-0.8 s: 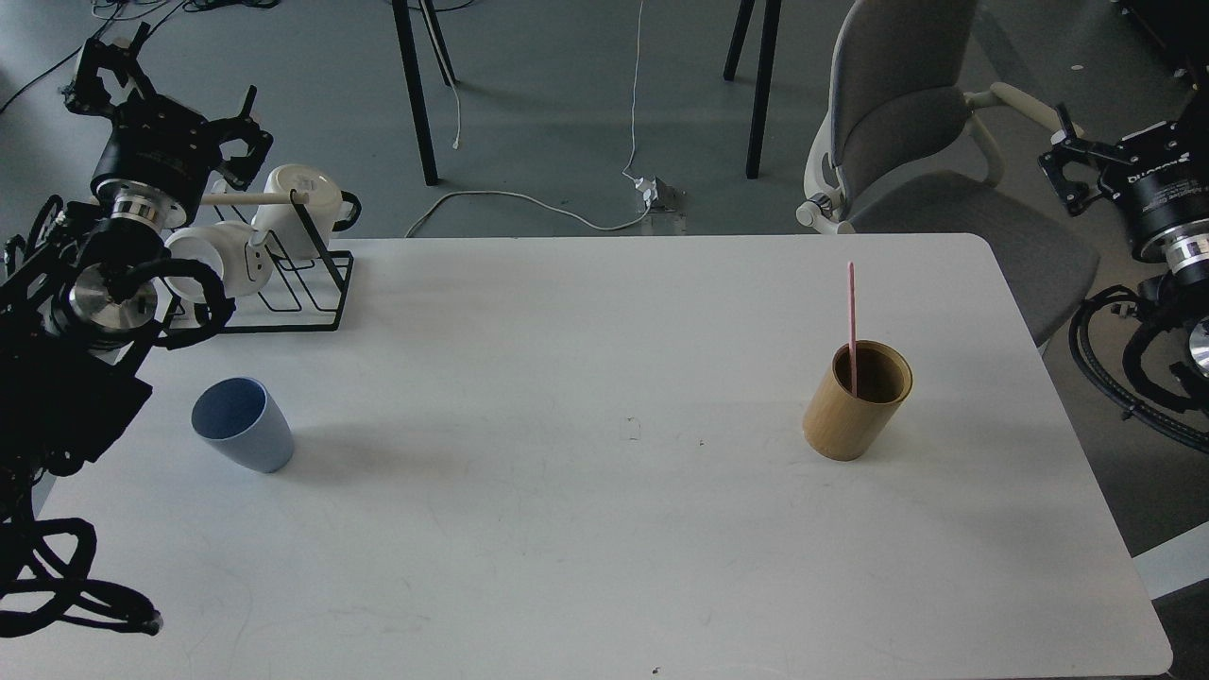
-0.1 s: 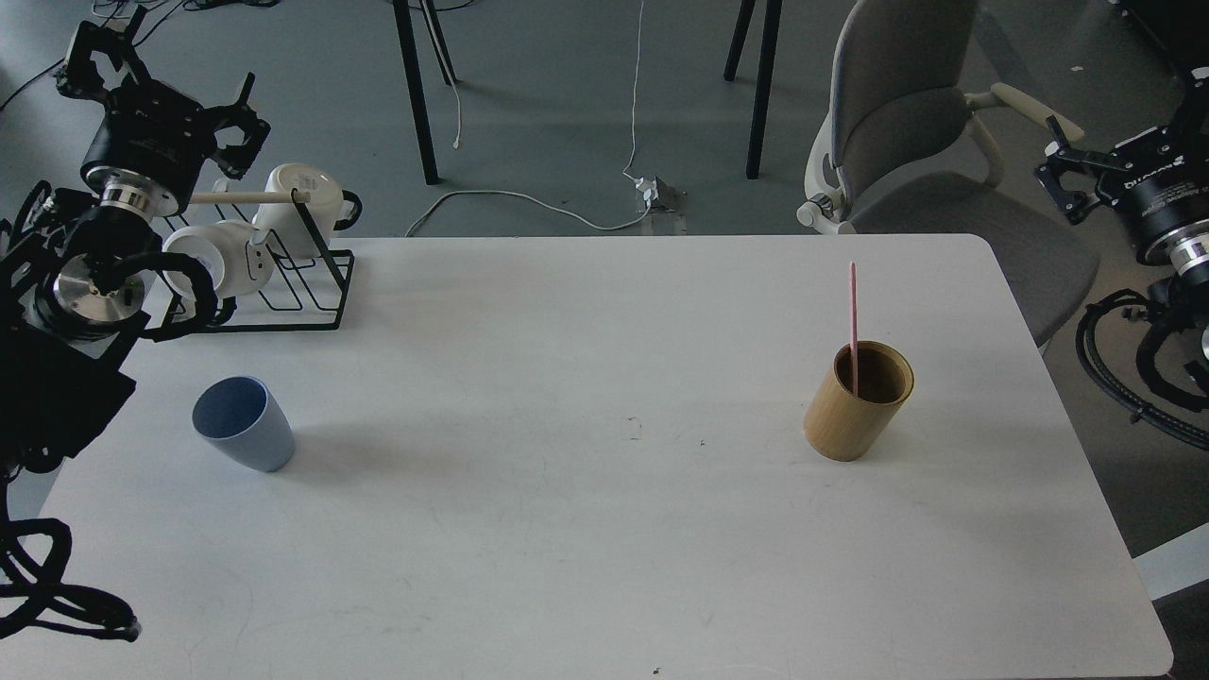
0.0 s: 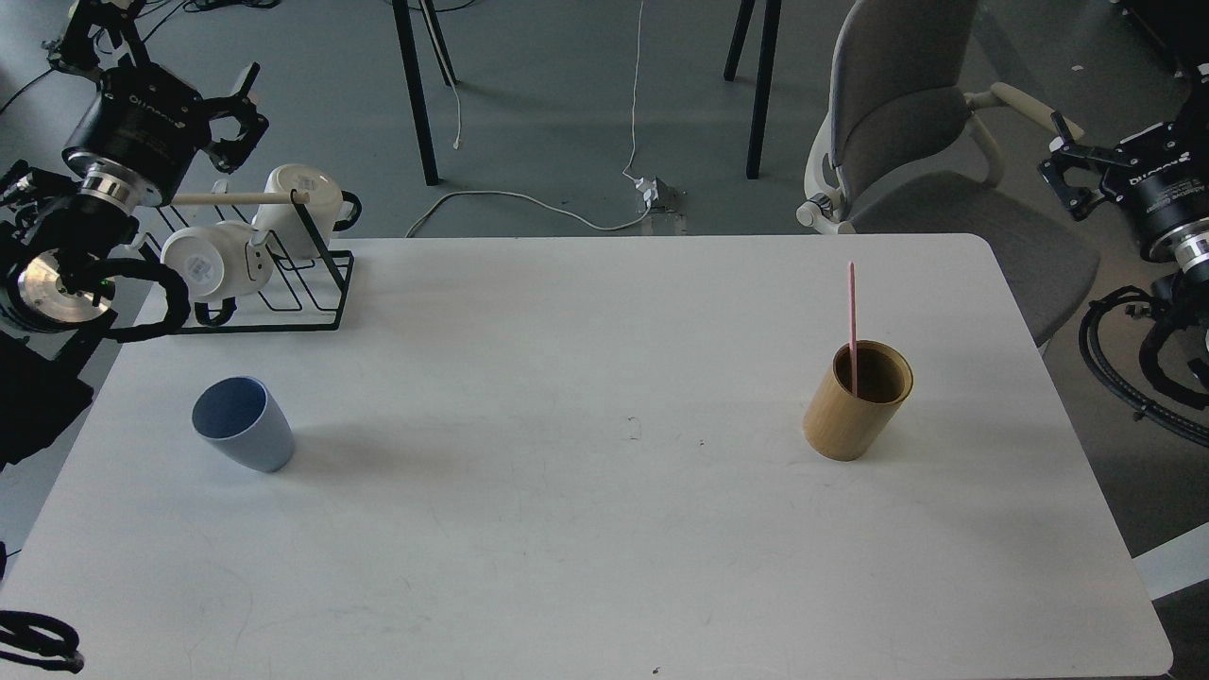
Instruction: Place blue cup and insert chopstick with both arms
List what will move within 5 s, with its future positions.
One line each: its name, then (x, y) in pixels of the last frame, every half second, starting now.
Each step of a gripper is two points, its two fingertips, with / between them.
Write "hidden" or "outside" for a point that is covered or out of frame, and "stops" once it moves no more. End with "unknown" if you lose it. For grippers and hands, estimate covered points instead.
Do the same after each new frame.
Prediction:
blue cup: (244, 423) (244, 423) (244, 423) (244, 423) (251, 419) (323, 364) (516, 360) (620, 399) (620, 427) (620, 448) (620, 448)
robot's left gripper: outside/(258, 73) (253, 56)/(272, 139) (260, 302)/(209, 301) (215, 380)/(177, 373) (213, 409)/(208, 408) (254, 357)/(251, 356) (537, 267)/(534, 264) (618, 375)/(615, 372) (616, 414)/(613, 409) (613, 416)/(596, 391) (611, 236)/(557, 235)
robot's right gripper: (1170, 51)/(1059, 108) (1204, 46)/(1085, 103) (1207, 44)/(1088, 101) outside/(1100, 97) outside/(1108, 99) outside/(1107, 99) outside/(1148, 33) outside/(1207, 10) outside/(1207, 29) outside/(1201, 23) outside

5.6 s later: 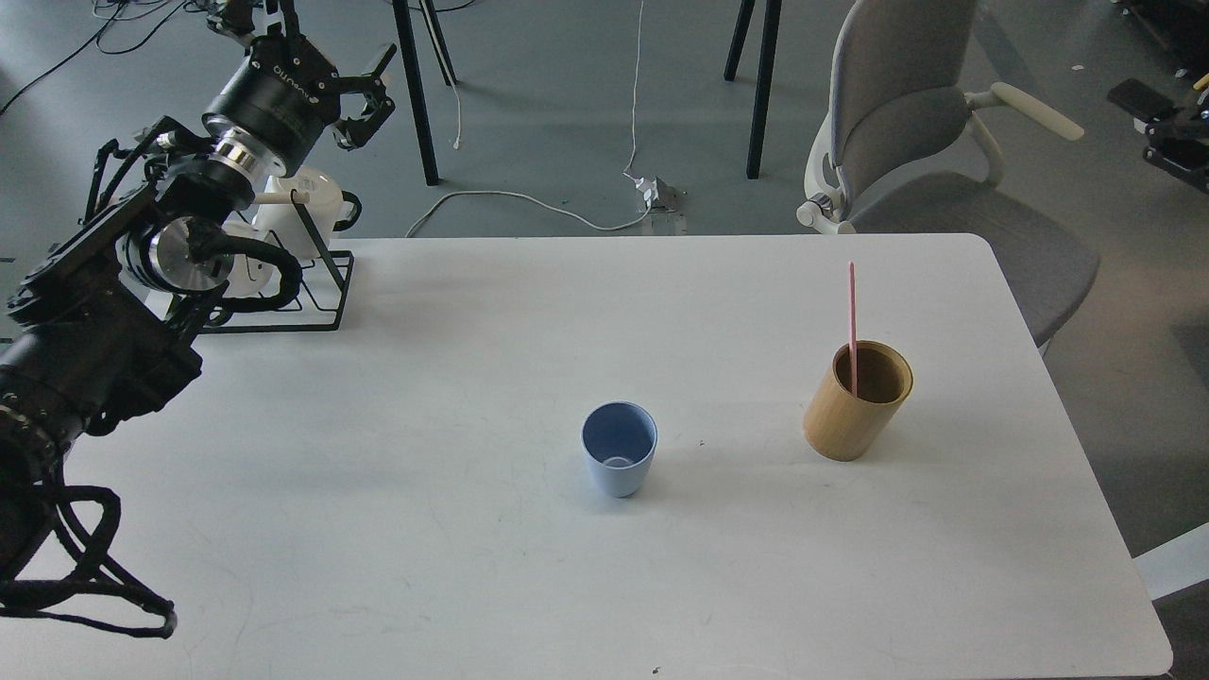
pink chopstick: (854, 346) (854, 346) (854, 346) (858, 344) (854, 340) (876, 247) (807, 143) (664, 274) (640, 342) (619, 388) (618, 391)
robot's left gripper: outside/(394, 53) (252, 74)/(336, 131) (277, 93)/(354, 153) (273, 95)/(350, 155) (267, 95)/(344, 154) (255, 94)/(333, 154) (253, 90)/(332, 150) (258, 82)/(337, 142) (254, 80)/(334, 141) stops
robot's right gripper: outside/(1115, 80) (986, 149)/(1024, 184) (867, 286)/(905, 283) (823, 300)/(853, 292) (829, 308)/(829, 308) (890, 241)/(891, 240) (793, 75)/(794, 75) (654, 214)/(654, 214) (624, 293)/(626, 293) (611, 316)/(637, 311) (689, 87)/(735, 122)

